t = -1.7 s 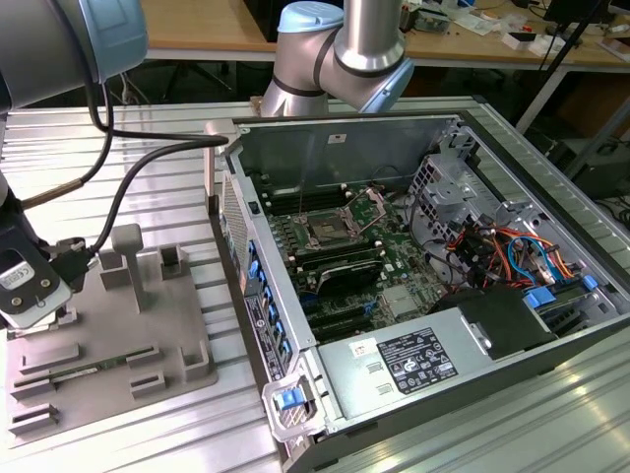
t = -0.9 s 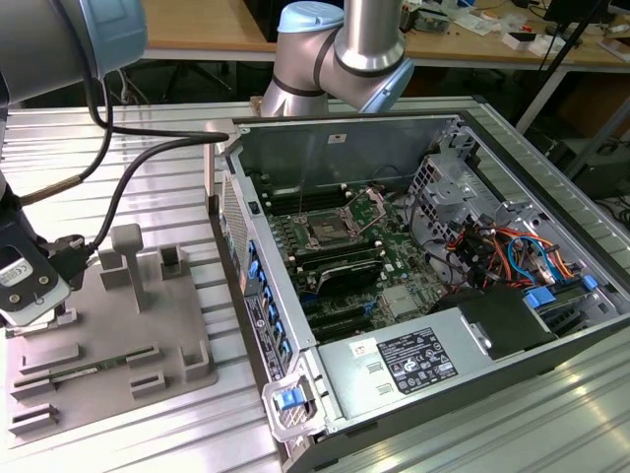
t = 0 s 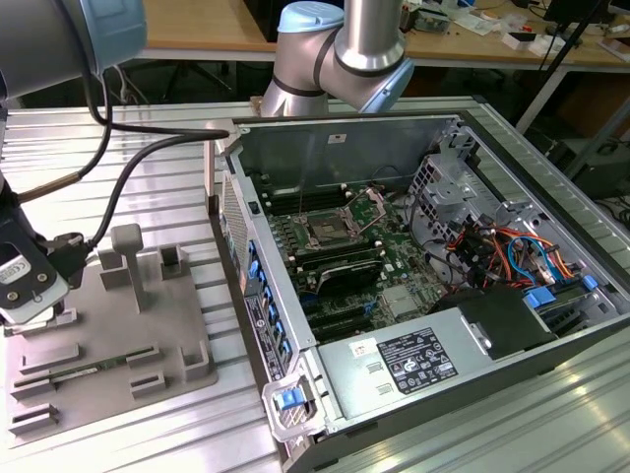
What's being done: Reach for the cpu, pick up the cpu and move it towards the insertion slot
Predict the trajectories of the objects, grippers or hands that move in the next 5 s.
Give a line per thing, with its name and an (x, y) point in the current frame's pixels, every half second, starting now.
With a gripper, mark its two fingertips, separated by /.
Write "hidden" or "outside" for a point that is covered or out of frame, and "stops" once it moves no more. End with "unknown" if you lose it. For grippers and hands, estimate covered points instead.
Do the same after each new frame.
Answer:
silver square CPU: (29, 315) (27, 313) (26, 310) (24, 308) (24, 306) (24, 306) (23, 306) (23, 305) (21, 302) (21, 300) (19, 297)
gripper: (59, 305)/(9, 317) (57, 303)/(7, 315) (56, 301)/(5, 312) (54, 298)/(3, 309) (53, 296)/(2, 307) (53, 296)/(2, 307) (53, 296)/(2, 307) (53, 295)/(1, 306) (51, 293)/outside (50, 291)/outside (49, 288)/outside

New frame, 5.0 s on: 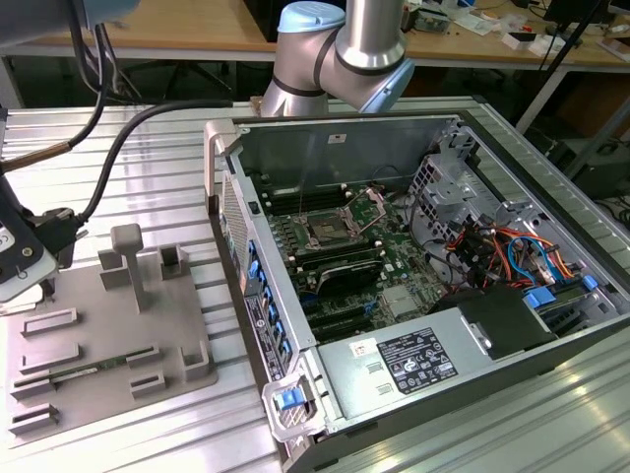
silver square CPU: (19, 297) (17, 293) (15, 289) (14, 287) (12, 283) (11, 280) (9, 277) (8, 274) (7, 271) (5, 269) (4, 266)
gripper: (49, 288)/outside (47, 285)/outside (45, 282)/outside (44, 280)/outside (43, 277)/outside (41, 274)/outside (40, 270)/outside (38, 268)/outside (37, 266)/outside stops

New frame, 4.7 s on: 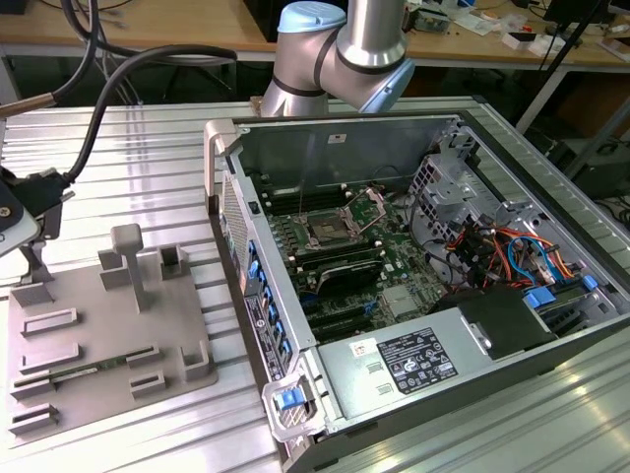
silver square CPU: (4, 267) (3, 265) (3, 262) (1, 260) (1, 257) (0, 254) (0, 252) (0, 249) (0, 246) (0, 243) (0, 240)
gripper: (35, 263)/outside (34, 261)/outside (33, 258)/outside (32, 256)/outside (31, 253)/outside (30, 251)/outside (29, 249)/outside (28, 247)/outside (26, 245)/outside (24, 241)/outside (23, 238)/outside

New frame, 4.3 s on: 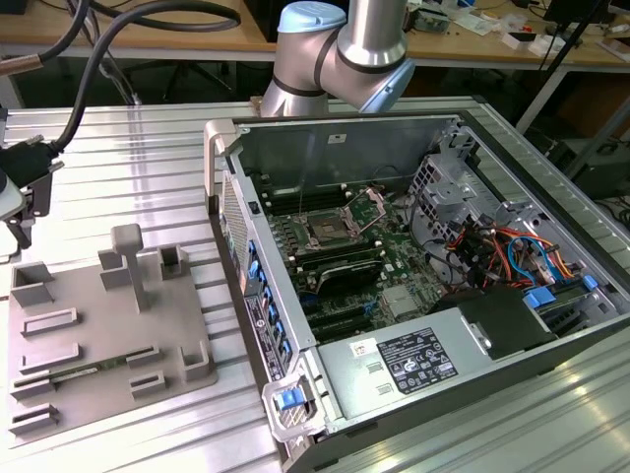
silver square CPU: (0, 243) (0, 241) (0, 239) (0, 237) (0, 234) (0, 233) (0, 231) (0, 230) (0, 229) stops
gripper: (25, 242)/outside (23, 239)/outside (22, 236)/outside (20, 233)/outside (19, 231)/outside (17, 228)/outside (17, 227)/outside (16, 225)/outside (15, 225)/outside (14, 223)/outside (12, 220)/outside

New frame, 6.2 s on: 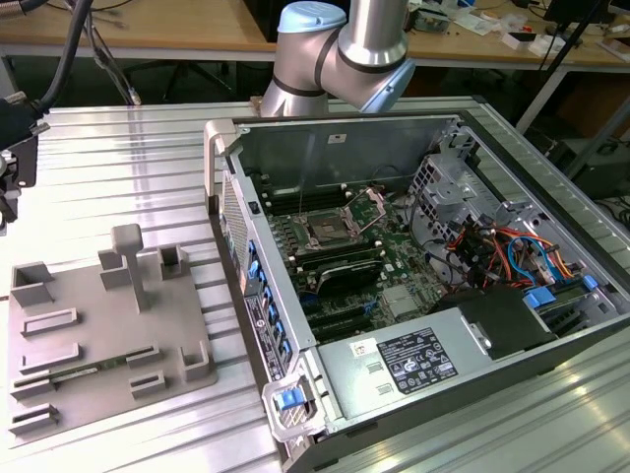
gripper: (11, 216)/outside (11, 216)/outside (10, 215)/outside (8, 211)/outside (8, 211)/outside (7, 211)/outside (5, 206)/outside (2, 201)/outside outside stops

